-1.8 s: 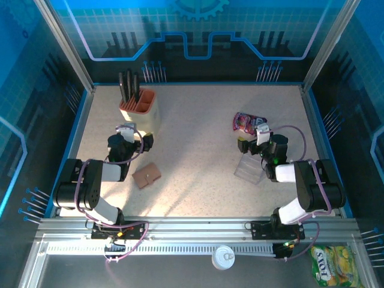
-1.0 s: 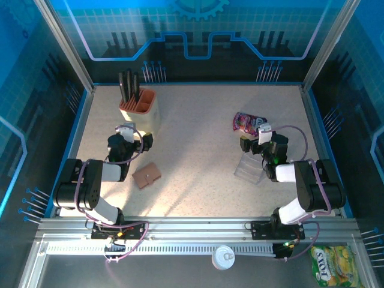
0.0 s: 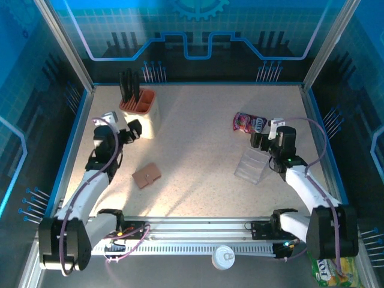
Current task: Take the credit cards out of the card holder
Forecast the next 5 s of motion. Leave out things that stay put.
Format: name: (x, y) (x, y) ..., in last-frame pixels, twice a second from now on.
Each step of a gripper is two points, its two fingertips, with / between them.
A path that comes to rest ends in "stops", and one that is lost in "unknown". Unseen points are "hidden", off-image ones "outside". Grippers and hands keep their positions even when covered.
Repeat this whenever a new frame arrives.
clear plastic card stand: (251, 166) (251, 166) (251, 166) (250, 165) (249, 163) (230, 150) (209, 135) (203, 132) (204, 133) stops
robot's left gripper: (116, 127)/(135, 121) (117, 124)/(137, 117) (117, 132)/(138, 127) (117, 132)/(138, 127) (117, 132)/(138, 127) (117, 131)/(138, 126) (116, 133)/(137, 128) (113, 133)/(135, 129) (113, 133)/(135, 129) (114, 134)/(136, 129) (132, 159)/(148, 148)
robot's right gripper: (256, 134)/(274, 134) (261, 148)/(271, 151) (264, 156)/(272, 159) (266, 158)/(269, 159) (267, 158)/(267, 158) (246, 140)/(246, 140) (214, 124)/(214, 124) (215, 122)/(216, 122) (215, 125)/(216, 125) (214, 123)/(217, 123) (212, 122)/(219, 123)

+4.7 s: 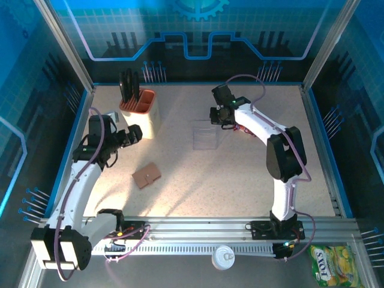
brown leather card holder: (146, 175) (146, 175) (149, 177) (149, 178) (151, 178) (154, 178) (158, 177) (161, 176) (163, 176) stops
robot's left gripper: (117, 138)/(137, 131) (135, 165)/(152, 153) (138, 173)/(156, 164) (139, 180)/(159, 173) (137, 171)/(158, 168) (144, 178)/(164, 174) (147, 180)/(167, 177) (150, 176)/(170, 175) (159, 166)/(177, 166) (155, 170)/(175, 170) (155, 175)/(172, 177)
robot's right gripper: (215, 120)/(219, 120) (210, 127)/(219, 128) (209, 130)/(218, 131) (208, 129)/(217, 129) (208, 128)/(218, 129) (209, 128)/(218, 129) (209, 128)/(218, 129) (209, 129)/(219, 130) (212, 129)/(221, 130) (215, 130)/(225, 131) (215, 130)/(225, 131)

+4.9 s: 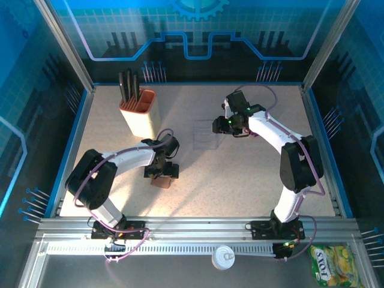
brown leather card holder: (163, 176) (171, 172) (187, 170) (197, 172) stops
robot's left gripper: (154, 176)/(173, 177) (161, 173)/(177, 174) (183, 170)/(199, 169) (191, 175)/(208, 172) (192, 175)/(209, 171) (183, 170)/(199, 164) (174, 173)/(187, 166) (170, 173)/(182, 165) (171, 171)/(182, 163) (173, 172)/(183, 164) (175, 169)/(185, 162)
robot's right gripper: (215, 130)/(225, 131) (217, 131)/(227, 132) (228, 133)/(238, 134) (230, 137)/(239, 139) (225, 140)/(233, 142) (214, 154)/(223, 155) (204, 171)/(213, 170) (198, 172)/(207, 171) stops

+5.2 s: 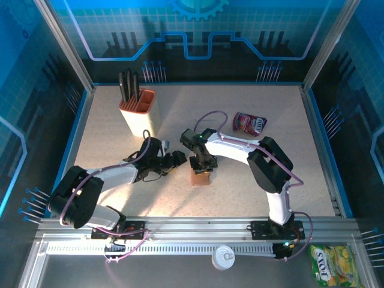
brown leather card holder: (200, 173) (199, 173) (199, 173) (199, 173) (199, 173) (199, 173) (200, 173) (200, 173) (200, 173) (202, 172) (207, 167)
robot's left gripper: (177, 167)/(186, 160) (181, 168)/(191, 162) (183, 164)/(193, 158) (183, 161)/(194, 154) (184, 159)/(195, 153) (184, 159)/(195, 152) (184, 157)/(196, 150) (184, 157)/(196, 150) (184, 157)/(196, 150) (183, 156)/(195, 149) (180, 152)/(192, 145)
robot's right gripper: (200, 173)/(205, 172) (202, 173)/(204, 173) (204, 172)/(207, 172) (209, 172)/(213, 172) (209, 171)/(212, 171) (211, 172)/(215, 172) (214, 174)/(218, 175) (212, 174)/(215, 175) (211, 173)/(214, 174) (212, 171)/(214, 172) (219, 164)/(220, 164)

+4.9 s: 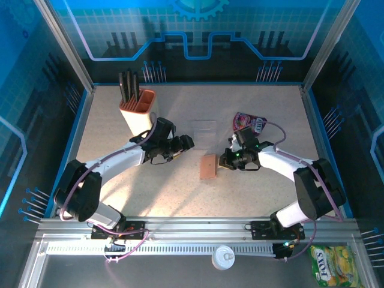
brown leather card holder: (209, 167) (202, 167) (196, 168) (195, 168) (199, 168) (200, 168) stops
robot's left gripper: (180, 153)/(192, 146) (175, 154)/(186, 146) (168, 156)/(180, 149) (172, 160)/(181, 154) (180, 166)/(184, 163) (182, 170)/(184, 168) (181, 172)/(182, 171) (180, 172)/(181, 171) (177, 172)/(178, 171) (177, 168)/(179, 166) (178, 167)/(180, 166)
robot's right gripper: (220, 164)/(221, 165) (215, 158)/(216, 158) (200, 160)/(201, 160) (211, 159)/(212, 159) (219, 165)/(221, 166) (219, 166)/(221, 166) (219, 167)/(221, 167) (224, 169)/(226, 169) (223, 169)/(231, 169) (227, 168)/(237, 169) (229, 170)/(239, 170)

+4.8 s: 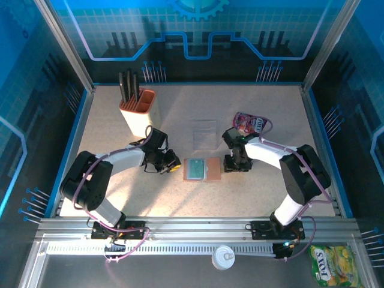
robot's left gripper: (178, 167)/(179, 166) (179, 165)/(181, 163) (179, 160)/(181, 159) (179, 161)/(181, 159) (179, 162)/(182, 160) (180, 163)/(182, 161) (179, 164)/(182, 162) (181, 167)/(183, 165) (185, 168)/(187, 166) stops
robot's right gripper: (229, 170)/(239, 170) (228, 166)/(238, 166) (210, 156)/(221, 155) (209, 168)/(220, 167) (209, 168)/(222, 167) (205, 168)/(216, 168) (205, 169)/(214, 170) (207, 171)/(217, 172) (212, 170)/(220, 171) (213, 167)/(221, 167) (204, 159)/(211, 160)

